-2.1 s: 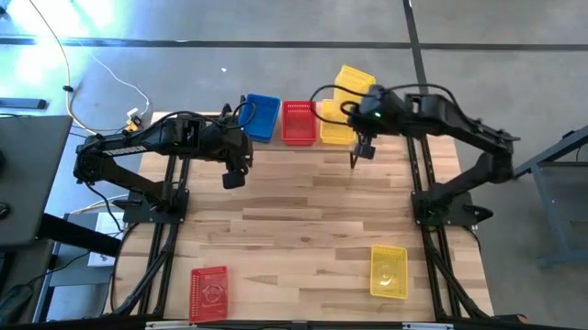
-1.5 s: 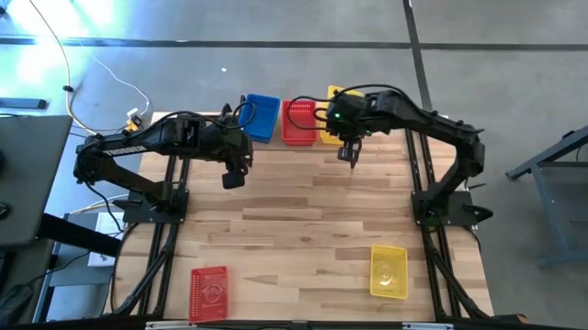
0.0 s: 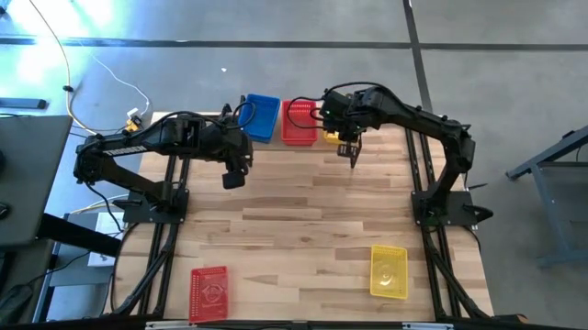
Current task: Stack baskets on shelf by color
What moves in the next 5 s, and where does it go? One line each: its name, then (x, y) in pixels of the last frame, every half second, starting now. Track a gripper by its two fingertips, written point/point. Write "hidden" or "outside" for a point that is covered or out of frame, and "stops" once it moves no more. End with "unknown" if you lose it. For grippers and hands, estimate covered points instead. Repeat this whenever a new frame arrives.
red plastic basket: (209, 293) (209, 293) (209, 293) (209, 293) (209, 293) (209, 293) (209, 293) (209, 293) (213, 288) (224, 274) (235, 260)
robot's left gripper: (251, 151)/(252, 159) (247, 166)/(248, 173) (245, 176)/(245, 183) (237, 184)/(238, 191) (226, 220)/(226, 227) (216, 259)/(216, 267) (211, 300)/(210, 308) (208, 321)/(207, 328) (206, 321)/(205, 328) (208, 314)/(208, 316) (230, 283)/(230, 283)
robot's right gripper: (343, 134)/(344, 129) (342, 130)/(343, 124) (340, 132)/(341, 127) (337, 130)/(339, 124) (333, 136)/(335, 130) (333, 138)/(335, 132) stops

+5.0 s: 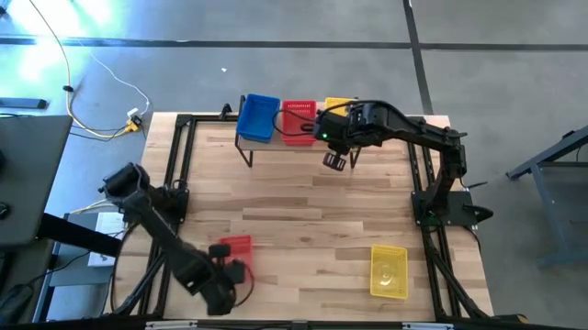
red plastic basket: (235, 260) (264, 210) (281, 153) (288, 113) (294, 106) (297, 112) (297, 118) stops
robot's left gripper: (230, 283)/(230, 283) (258, 234)/(258, 234) (279, 176)/(279, 176) (286, 133)/(286, 133) (292, 132)/(292, 132) (291, 134)/(291, 134) (293, 138)/(293, 138) (291, 132)/(291, 135) (294, 128)/(295, 136) (286, 139)/(286, 148) (278, 168)/(277, 176)
robot's right gripper: (334, 141)/(337, 135) (342, 131)/(345, 125) (353, 125)/(356, 119) (353, 125)/(357, 119) (354, 124)/(357, 118) (354, 124)/(357, 118) (353, 125)/(357, 119) (353, 125)/(357, 119) (353, 127)/(356, 121) (350, 135)/(353, 130) (346, 160)/(349, 154)

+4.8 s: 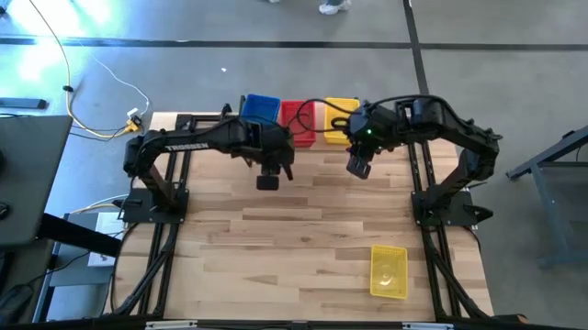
yellow plastic basket: (389, 271) (389, 271) (389, 271) (389, 271) (389, 271) (389, 271) (390, 269) (381, 259) (359, 239) (336, 200) (337, 144)
robot's left gripper: (281, 157)/(280, 165) (270, 184)/(269, 191) (264, 196)/(263, 204) (262, 199)/(262, 207) (262, 199)/(262, 207) (262, 199)/(262, 208) stops
robot's right gripper: (347, 149)/(350, 143) (351, 181)/(353, 175) (367, 231)/(369, 225) (382, 269)/(383, 262) (390, 290)/(390, 283) (392, 303)/(393, 297) (393, 297)/(394, 293) (388, 285)/(388, 284) (368, 263)/(368, 263) (349, 226)/(349, 226) (349, 171)/(349, 171)

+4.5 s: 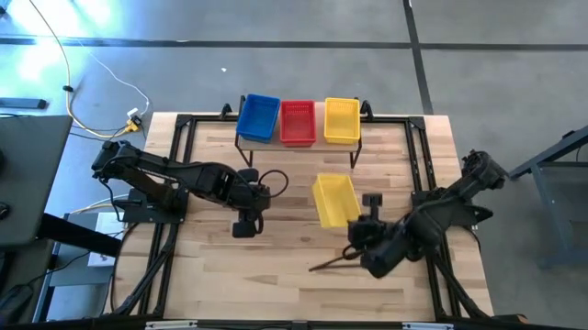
yellow plastic basket: (336, 200) (337, 144) (342, 124) (347, 105) (344, 110) (342, 116) stops
robot's left gripper: (261, 204)/(260, 213) (261, 204)/(261, 212) (261, 203)/(261, 212) (261, 203)/(261, 212) (262, 202)/(261, 211) (262, 202)/(260, 211) (262, 202)/(260, 211) (261, 203)/(259, 211) (256, 200)/(255, 208) (248, 198)/(247, 206) (243, 200)/(242, 208)
robot's right gripper: (349, 226)/(349, 226) (349, 171)/(349, 171) (356, 132)/(356, 132) (353, 127)/(353, 127) (348, 133)/(348, 133) (349, 130)/(349, 130) (348, 129)/(349, 122) (340, 132)/(342, 124) (336, 148)/(337, 141) (339, 158)/(340, 150) (350, 159)/(352, 153)

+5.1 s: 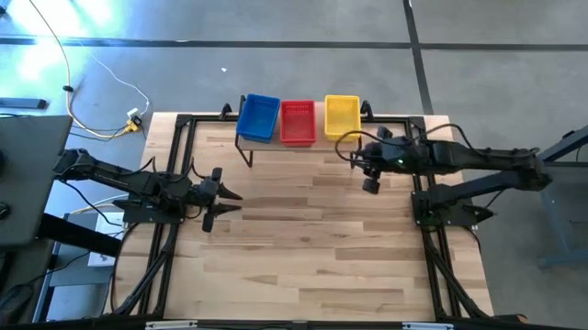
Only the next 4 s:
robot's left gripper: (243, 200)/(242, 208) (242, 200)/(241, 208) (239, 192)/(239, 200) (233, 186)/(234, 194) stops
robot's right gripper: (351, 161)/(353, 154) (354, 173)/(355, 166) (360, 178)/(362, 172) (366, 178)/(368, 172) (370, 170)/(372, 164) stops

